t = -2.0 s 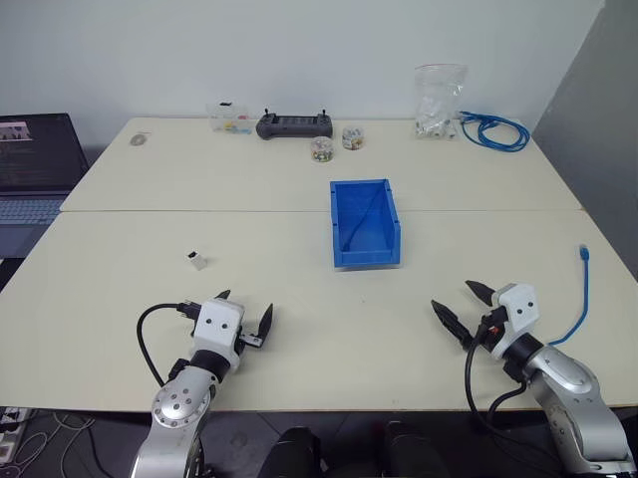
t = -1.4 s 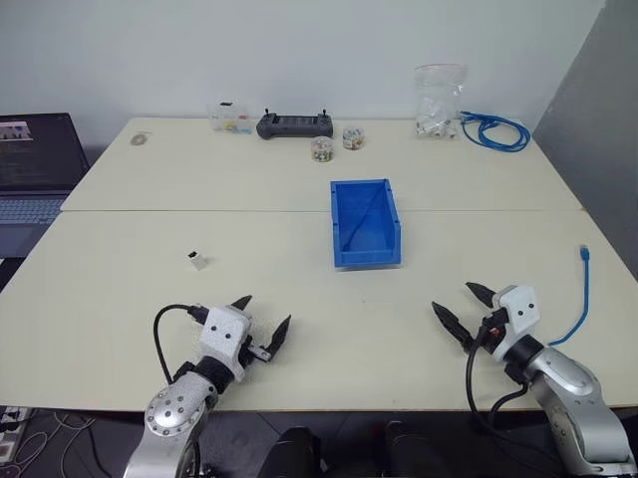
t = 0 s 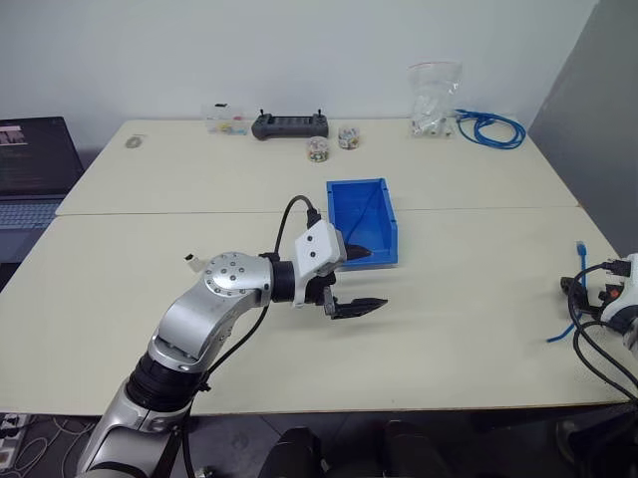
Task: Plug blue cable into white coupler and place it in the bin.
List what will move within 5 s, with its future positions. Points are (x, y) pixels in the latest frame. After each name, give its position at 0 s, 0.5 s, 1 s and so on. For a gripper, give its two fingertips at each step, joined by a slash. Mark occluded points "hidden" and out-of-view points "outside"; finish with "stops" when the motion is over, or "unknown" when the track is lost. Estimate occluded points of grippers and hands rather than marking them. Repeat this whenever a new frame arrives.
short blue network cable: (582, 298) (578, 295) (597, 279) (470, 291) (383, 309) (381, 310) (378, 311) (383, 305) (412, 271) (442, 237) (458, 210)
left gripper: (373, 253)/(388, 301) (368, 254)/(385, 303) (349, 260)/(367, 307) (297, 283)/(315, 325) (268, 301)/(284, 340) (282, 302)/(294, 335) (296, 303)/(303, 330) (308, 304)/(312, 323) (328, 290)/(330, 304) (347, 276)/(349, 285) (355, 266)/(357, 274)
right gripper: (561, 279)/(592, 274) (571, 284)/(579, 281) (579, 263)/(584, 259) (452, 285)/(455, 281) (366, 313)/(367, 305) (375, 322)/(377, 304) (383, 331)/(388, 302) (389, 329)/(395, 295) (382, 314)/(391, 283) (376, 298)/(387, 272) (361, 281)/(372, 261)

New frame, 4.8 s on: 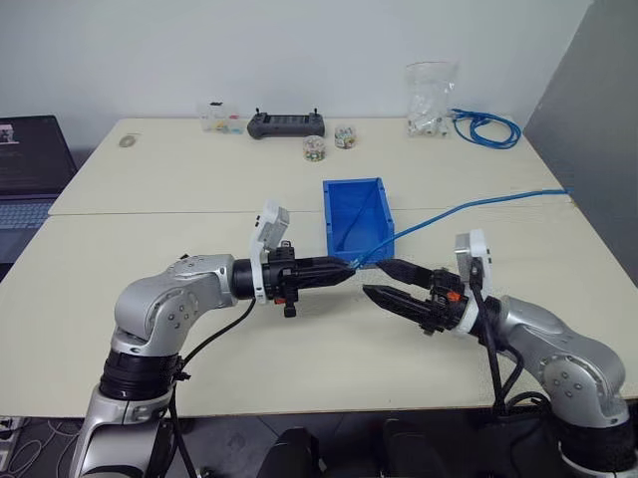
short blue network cable: (455, 209) (463, 211) (469, 214) (469, 225) (487, 224) (490, 222) (492, 220) (492, 220) (492, 220) (492, 225) (490, 237)
left gripper: (354, 265)/(356, 272) (357, 269)/(359, 276) (360, 274)/(362, 281) (351, 269)/(357, 288) (269, 259)/(304, 281) (220, 262)/(254, 269) (183, 264)/(214, 259) (184, 264)/(213, 257) (188, 263)/(206, 257) (222, 272)/(232, 272) (299, 295)/(305, 307)
right gripper: (363, 287)/(376, 263) (358, 272)/(366, 258) (355, 262)/(358, 256) (355, 266)/(358, 260) (374, 268)/(377, 261) (376, 266)/(379, 259) (378, 264)/(381, 258) (378, 264)/(381, 258) (378, 264)/(381, 258) (377, 271)/(380, 264) (376, 288)/(379, 281)

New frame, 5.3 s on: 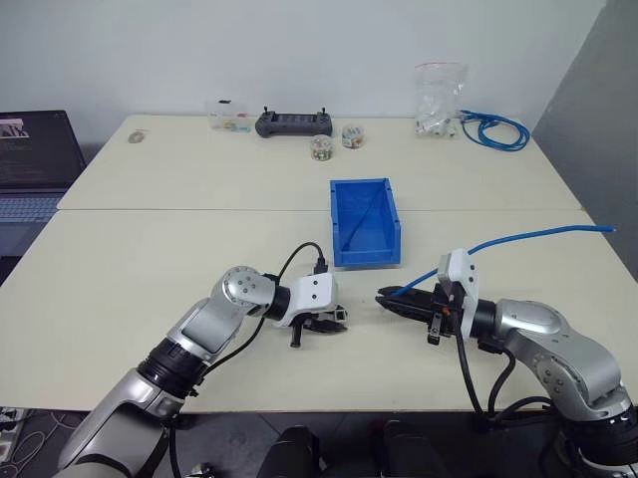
short blue network cable: (488, 244) (451, 246) (411, 251) (405, 254) (398, 256) (390, 255) (383, 256) (407, 222) (443, 159) (401, 176) (408, 183)
small white coupler: (340, 316) (342, 317) (340, 319) (339, 320) (339, 322) (337, 325) (335, 327) (337, 301) (345, 246) (352, 243) (358, 243)
left gripper: (345, 309)/(348, 329) (347, 310)/(350, 330) (345, 312)/(348, 333) (344, 312)/(347, 333) (344, 313)/(347, 333) (342, 315)/(345, 335) (337, 317)/(340, 343) (321, 296)/(329, 333) (300, 247)/(320, 285) (301, 226)/(326, 261) (298, 225)/(325, 258)
right gripper: (376, 298)/(378, 291) (351, 301)/(354, 293) (335, 308)/(337, 299) (328, 311)/(331, 302) (322, 314)/(325, 306) (318, 315)/(321, 307) (318, 317)/(321, 309) (327, 288)/(329, 280) (342, 225)/(346, 217) (355, 199)/(374, 182) (395, 174)/(421, 150)

